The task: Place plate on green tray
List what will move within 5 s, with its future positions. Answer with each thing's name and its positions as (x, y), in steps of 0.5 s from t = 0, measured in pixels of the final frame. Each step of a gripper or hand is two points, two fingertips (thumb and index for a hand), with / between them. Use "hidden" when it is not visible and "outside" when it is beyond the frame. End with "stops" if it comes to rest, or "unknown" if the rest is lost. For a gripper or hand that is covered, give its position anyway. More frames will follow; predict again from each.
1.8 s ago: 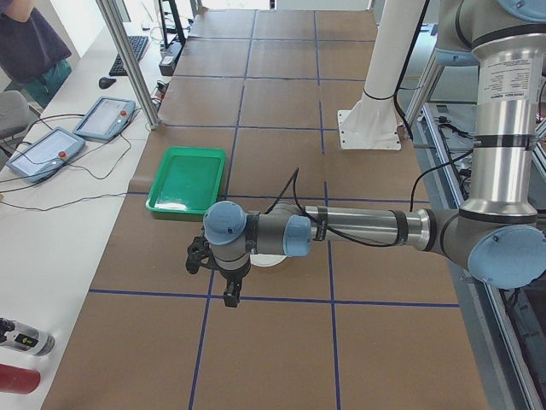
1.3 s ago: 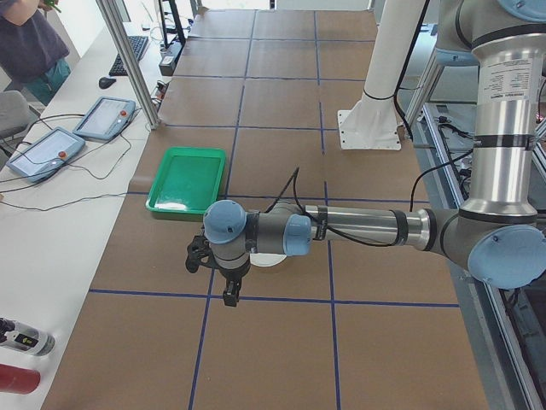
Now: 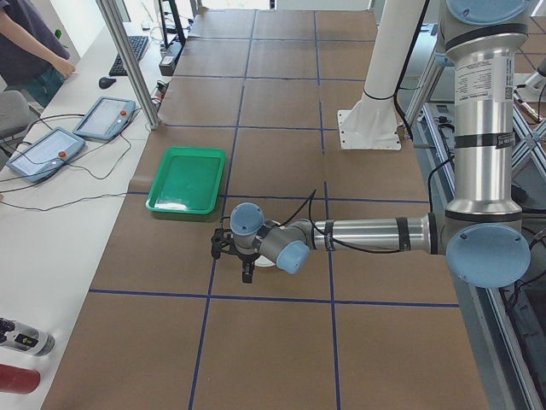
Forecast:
white plate with utensils: (265, 244) (265, 244) (265, 244) (265, 244) (265, 244) (265, 244) (265, 244) (270, 234) (266, 220) (248, 202) (228, 192)
robot gripper: (247, 283)/(248, 274) (251, 281)/(253, 273) (255, 280)/(257, 272) (256, 280)/(258, 271) (257, 279)/(259, 271) (258, 276)/(259, 270) (258, 275)/(259, 270) (259, 270)/(260, 265) (253, 259)/(255, 254) (239, 242)/(240, 237) (223, 227)/(223, 222)

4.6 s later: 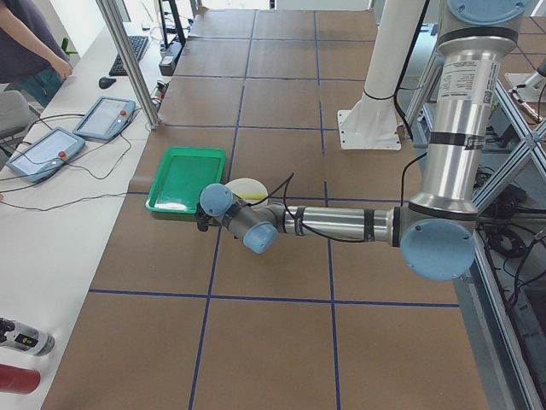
white plate with utensils: (244, 198) (223, 190) (203, 182) (192, 178) stops
robot gripper: (235, 238)/(236, 233) (219, 223)/(219, 218) (202, 208)/(202, 203) (193, 200)/(193, 196) (194, 201)/(194, 196) (195, 202)/(195, 196) (200, 198)/(199, 191) (201, 201)/(199, 193) (192, 222)/(189, 215) (184, 244)/(179, 238) (205, 270)/(201, 263)
human hand: (73, 68)/(68, 77) (73, 68)/(69, 77) (73, 68)/(69, 77) (77, 70)/(72, 78) (86, 74)/(79, 81) (95, 78)/(86, 84) stops

